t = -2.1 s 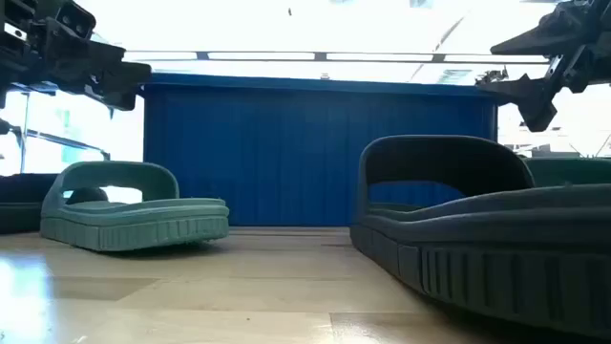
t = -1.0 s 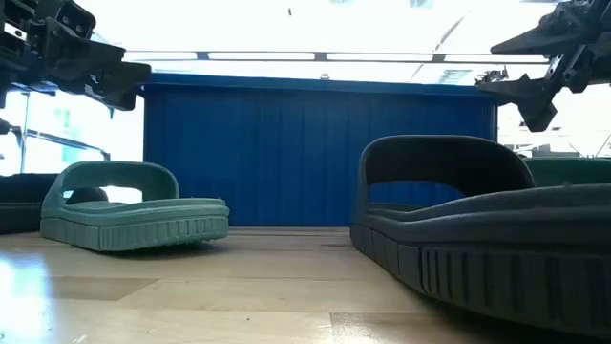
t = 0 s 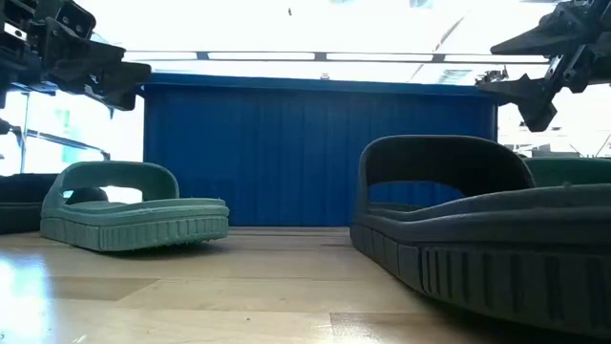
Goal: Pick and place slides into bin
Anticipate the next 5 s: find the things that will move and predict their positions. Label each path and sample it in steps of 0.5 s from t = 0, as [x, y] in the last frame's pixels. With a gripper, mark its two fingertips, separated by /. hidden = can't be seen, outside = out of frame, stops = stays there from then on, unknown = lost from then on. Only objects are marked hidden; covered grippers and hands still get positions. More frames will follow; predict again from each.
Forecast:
robot's left gripper: [146, 54]/[124, 39] [153, 62]/[135, 48] [154, 38]/[137, 21] outside outside outside outside outside outside outside outside
robot's right gripper: [489, 51]/[477, 86] [489, 53]/[477, 88] [489, 53]/[477, 88] [494, 21]/[475, 56] outside outside outside outside outside/[497, 39] [583, 125]/[573, 117] outside/[607, 148]

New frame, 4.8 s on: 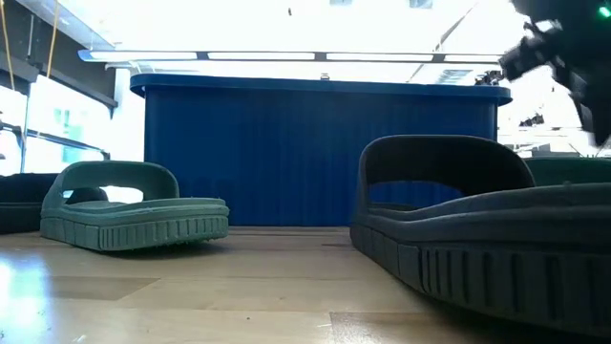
black slide sandal: [501, 234] [501, 234] [501, 234] [501, 234] [497, 235] [486, 239] [474, 242] [468, 244] stops
green slide sandal: [580, 203] [580, 203] [579, 203] [577, 203] [575, 203] [572, 203] [569, 203] stops
robot's right gripper: [609, 152]/[597, 135] [573, 179]/[568, 156] [574, 189]/[574, 168] [566, 207]/[574, 184] [573, 215]/[578, 193] [586, 205]/[587, 202] [596, 117]/[596, 116] outside [385, 6]/[385, 6] [405, 134]/[405, 134] [423, 160]/[423, 160]

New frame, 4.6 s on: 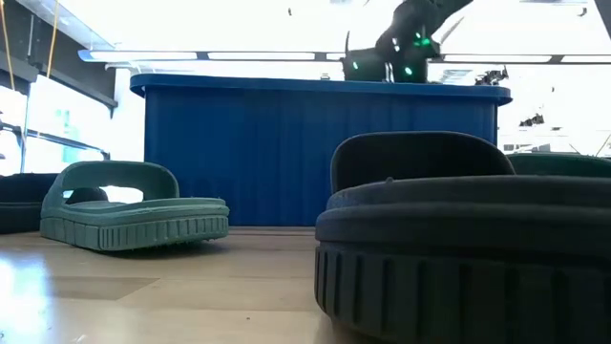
robot's right gripper: [413, 150]/[413, 150] [420, 159]/[420, 159] [425, 174]/[430, 169] [392, 135]/[401, 129] outside/[338, 8] outside outside [408, 63]/[391, 77] [415, 107]/[401, 110] [394, 120]/[380, 119] [381, 121]/[376, 123]

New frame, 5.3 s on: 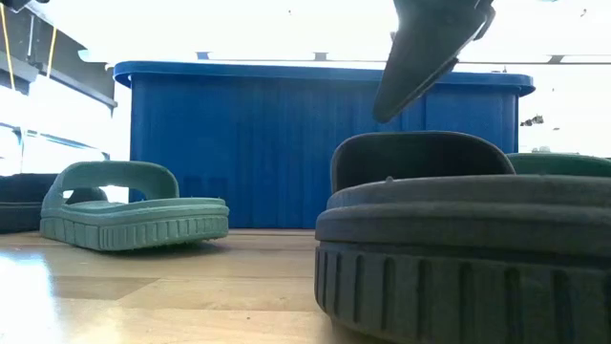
black slide sandal: hidden hidden hidden hidden hidden hidden hidden hidden [14, 46] [253, 9] hidden
robot's left gripper: outside outside outside outside outside outside outside outside outside outside [294, 29]/[294, 29]
robot's right gripper: [378, 116]/[379, 122] [380, 115]/[380, 122] [385, 116]/[380, 121] [387, 117]/[381, 122] [387, 117]/[379, 121] [386, 117]/[377, 120] [385, 117]/[377, 120] [385, 116]/[377, 120] [383, 118]/[377, 120] [406, 121]/[399, 126] [442, 138]/[451, 143]

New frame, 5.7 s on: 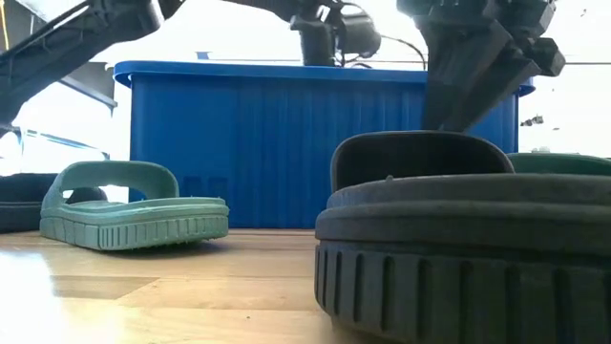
black slide sandal: [468, 244] [468, 244] [468, 244] [468, 244] [468, 244] [468, 244] [468, 244] [468, 244] [459, 244] [415, 244] [332, 232]
green slide sandal: [567, 203] [567, 203] [567, 203] [567, 203] [567, 203] [559, 204] [558, 204] [558, 204] hidden hidden [539, 76]
robot's left gripper: [326, 139]/[327, 139] [340, 156]/[343, 158] [350, 154]/[362, 155] [368, 107]/[377, 104] [383, 13]/[385, 2] outside outside outside outside outside outside
robot's right gripper: [429, 134]/[446, 141] [430, 134]/[447, 141] [457, 124]/[472, 133] [543, 132]/[549, 135] [556, 127]/[553, 124] [551, 186]/[543, 171] [569, 185]/[557, 169] [542, 202]/[535, 183] [495, 209]/[494, 195] [517, 198]/[517, 198] [575, 31]/[574, 31]

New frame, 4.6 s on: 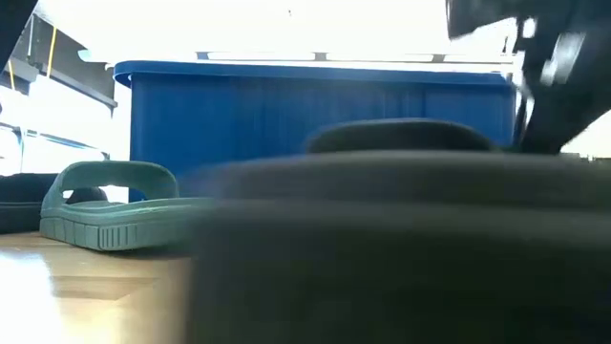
black slide sandal: [406, 245] [313, 229] stops
green slide sandal: hidden [539, 76] [375, 2] [313, 3] [291, 78] hidden hidden hidden hidden hidden hidden
robot's left gripper: outside outside outside outside outside outside outside outside outside outside [85, 57]/[79, 49]
robot's right gripper: [525, 170]/[525, 170] [564, 2]/[564, 2] outside outside [307, 74]/[307, 74] [298, 162]/[299, 161] [283, 178]/[288, 172] [273, 164]/[277, 155] [309, 82]/[314, 76] [337, 2]/[344, 3] outside

